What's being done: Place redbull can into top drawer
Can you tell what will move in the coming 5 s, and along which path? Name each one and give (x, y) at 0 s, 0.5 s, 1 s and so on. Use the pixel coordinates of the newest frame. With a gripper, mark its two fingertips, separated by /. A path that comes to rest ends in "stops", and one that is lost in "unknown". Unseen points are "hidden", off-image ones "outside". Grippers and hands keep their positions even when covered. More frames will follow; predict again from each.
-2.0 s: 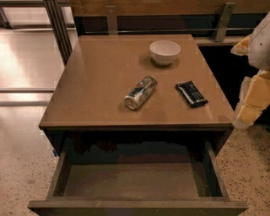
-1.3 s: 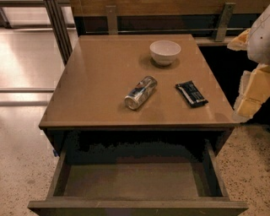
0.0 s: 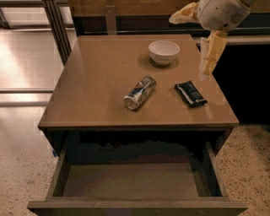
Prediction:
robot gripper: (170, 21)/(203, 79) (157, 27)/(197, 81) (142, 30)/(187, 80) (133, 36)/(177, 82) (129, 49)/(170, 91) (125, 58)/(166, 98) (122, 64)/(163, 104) (117, 67)/(157, 104) (114, 66)/(153, 101) (117, 71)/(155, 106) (122, 78)/(155, 113)

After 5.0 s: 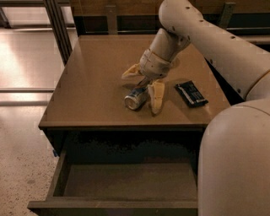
redbull can: (141, 93) (141, 94) (140, 96) (141, 96) (142, 95) (145, 101) (147, 110) (144, 125) (140, 139) (136, 153) (135, 161)
robot gripper: (122, 78)/(155, 113) (126, 88)/(149, 112) (130, 92)/(143, 108) (130, 92)/(143, 108) (131, 92)/(144, 108) (134, 95)/(145, 114) (136, 102)/(143, 124) (135, 114)/(135, 138) (134, 127)/(129, 150) (134, 140)/(123, 161) (135, 148)/(122, 168)

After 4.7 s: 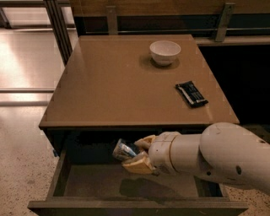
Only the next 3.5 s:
redbull can: (136, 157) (135, 163) (134, 169) (134, 175) (134, 177) stops
robot gripper: (135, 144)/(122, 165) (135, 150)/(121, 170) (134, 157)/(121, 175) (133, 163)/(120, 180) (133, 165)/(120, 183) (134, 164)/(121, 181) (143, 156)/(120, 188) (151, 149)/(118, 198)

